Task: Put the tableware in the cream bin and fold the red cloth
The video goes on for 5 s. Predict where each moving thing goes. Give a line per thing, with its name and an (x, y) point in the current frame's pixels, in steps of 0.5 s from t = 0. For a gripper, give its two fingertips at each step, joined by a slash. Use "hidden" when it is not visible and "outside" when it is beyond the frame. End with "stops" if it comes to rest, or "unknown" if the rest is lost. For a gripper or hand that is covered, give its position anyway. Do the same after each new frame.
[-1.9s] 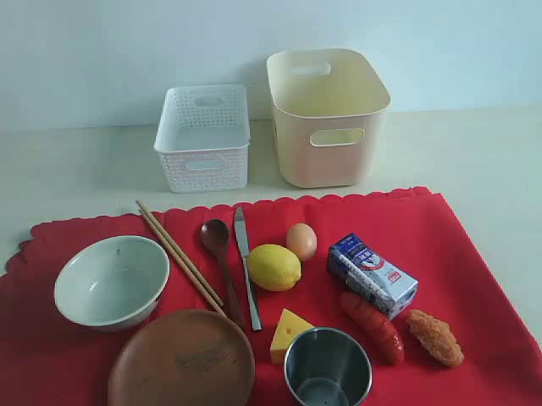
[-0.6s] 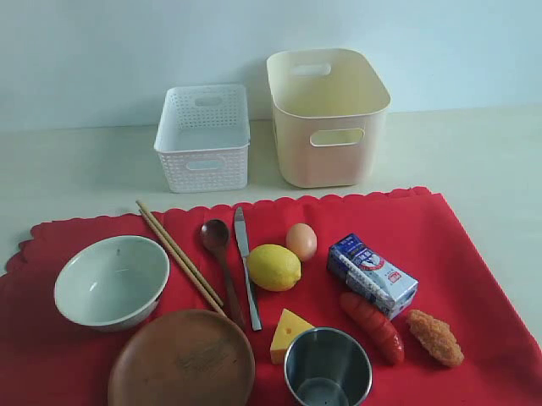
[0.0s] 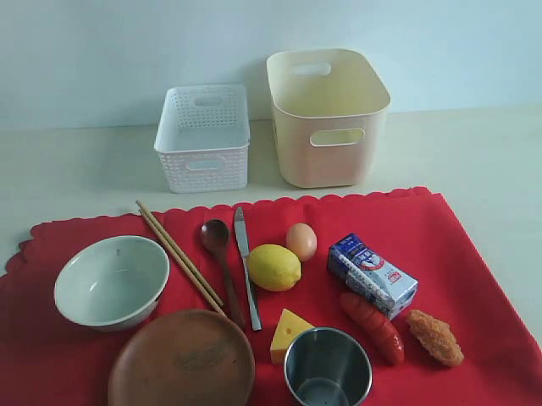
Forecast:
blue and white milk carton: (373, 276) (373, 276) (373, 276) (373, 276) (373, 276) (373, 276) (372, 248) (364, 202) (318, 146) (269, 124) (221, 111)
robot's right gripper: outside outside (538, 167)/outside (352, 212)/(397, 183) (344, 253)/(386, 221) (344, 287)/(385, 258) (343, 287)/(374, 267) (338, 211)/(372, 190) (300, 157)/(336, 140) (208, 108)/(243, 94) (158, 109)/(194, 101)

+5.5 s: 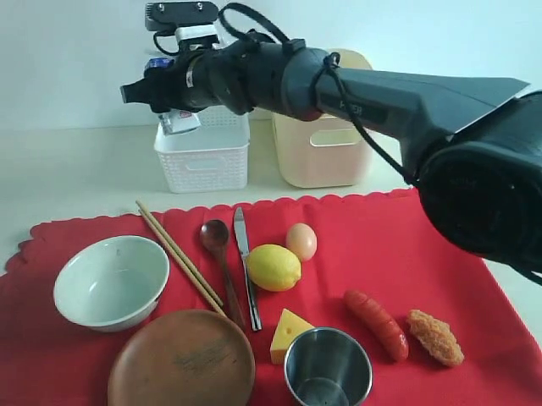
blue and white milk carton: (172, 97) hidden hidden hidden hidden (218, 139) stops
robot's right gripper: (149, 90)/(187, 85) (167, 103)/(203, 96) (169, 111)/(211, 99) (145, 105)/(199, 88) (125, 128)/(177, 97) (154, 133)/(206, 88) (296, 153)/(349, 104) (378, 188)/(426, 153) (367, 269)/(398, 242) (362, 284)/(392, 259) (357, 285)/(388, 260)

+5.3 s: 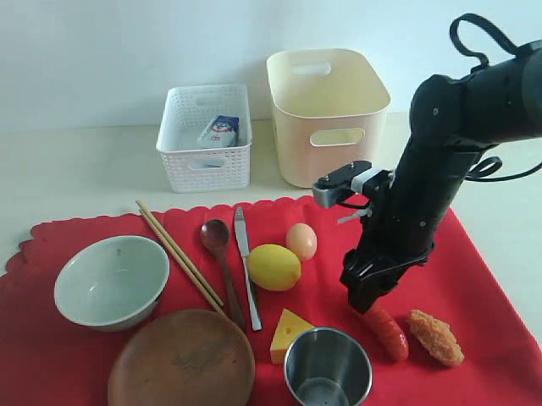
red sausage: (378, 324) (381, 322) (373, 286) (293, 226) (190, 183) (145, 130) (149, 108) (164, 106) (176, 126) (185, 143) (187, 145)
fried chicken piece: (434, 338) (439, 336) (447, 333) stops
robot's right gripper: (352, 308)/(381, 282) (349, 324)/(378, 296) (354, 299)/(371, 284) (268, 214)/(287, 203) (138, 176)/(162, 162) (109, 118)/(134, 114) (140, 93)/(164, 92) (147, 89)/(169, 81) (159, 109)/(177, 95) (148, 114)/(187, 83) (125, 98)/(148, 84)

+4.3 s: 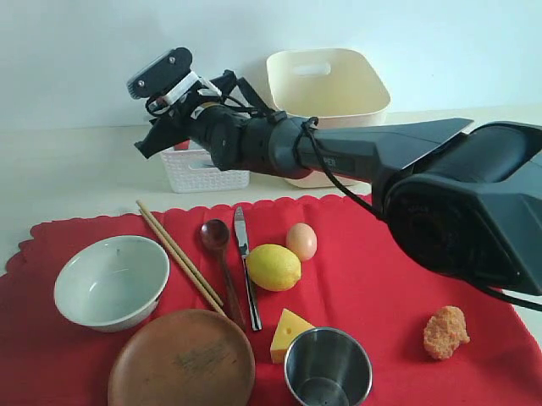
fried chicken piece: (445, 332) (445, 332) (445, 332) (445, 332) (445, 332) (445, 332) (445, 332) (446, 337) (434, 297) (348, 225) (230, 158)
robot's right gripper: (157, 110)/(180, 92) (123, 94)/(164, 65) (183, 119)/(183, 119) (268, 174)/(268, 174) (409, 156)/(416, 150) (463, 216)/(522, 183) (419, 318)/(472, 286) (408, 347)/(465, 328) (406, 315)/(448, 301) (325, 203)/(363, 193) (186, 159)/(228, 137)

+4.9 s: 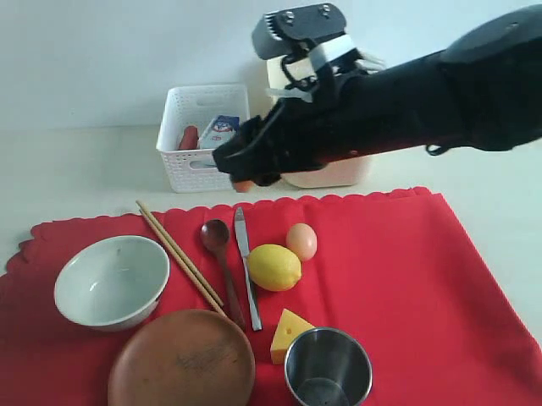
fried chicken piece: (245, 166) (172, 126) (158, 121) hidden (197, 138) (206, 163) stops
robot's right gripper: (213, 164)/(254, 143) (144, 122)/(187, 109) (136, 117)/(178, 111) (182, 114)/(221, 111) (190, 117)/(232, 117) (147, 110)/(200, 110) (151, 123)/(152, 123) (305, 121)/(305, 121) outside outside outside

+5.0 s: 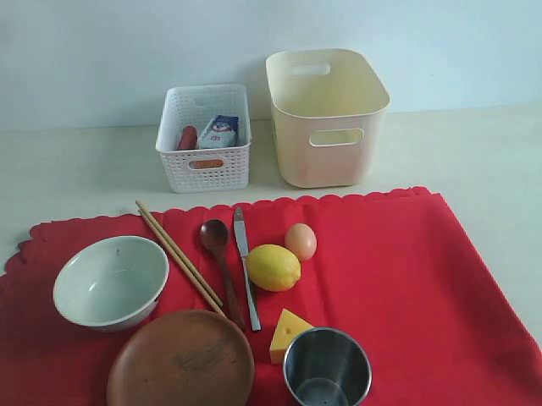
yellow lemon: (274, 267) (274, 267) (274, 267) (274, 267) (274, 267) (274, 267) (274, 267) (274, 267) (277, 267) (258, 216) (172, 133)
robot's left gripper: outside outside (6, 126)/(7, 126) (146, 156)/(146, 157) (205, 202)/(205, 203) (225, 212)/(254, 246) (246, 224)/(247, 277) (285, 239)/(278, 293) (283, 255)/(277, 297) (264, 205)/(267, 249) (152, 124)/(177, 154)

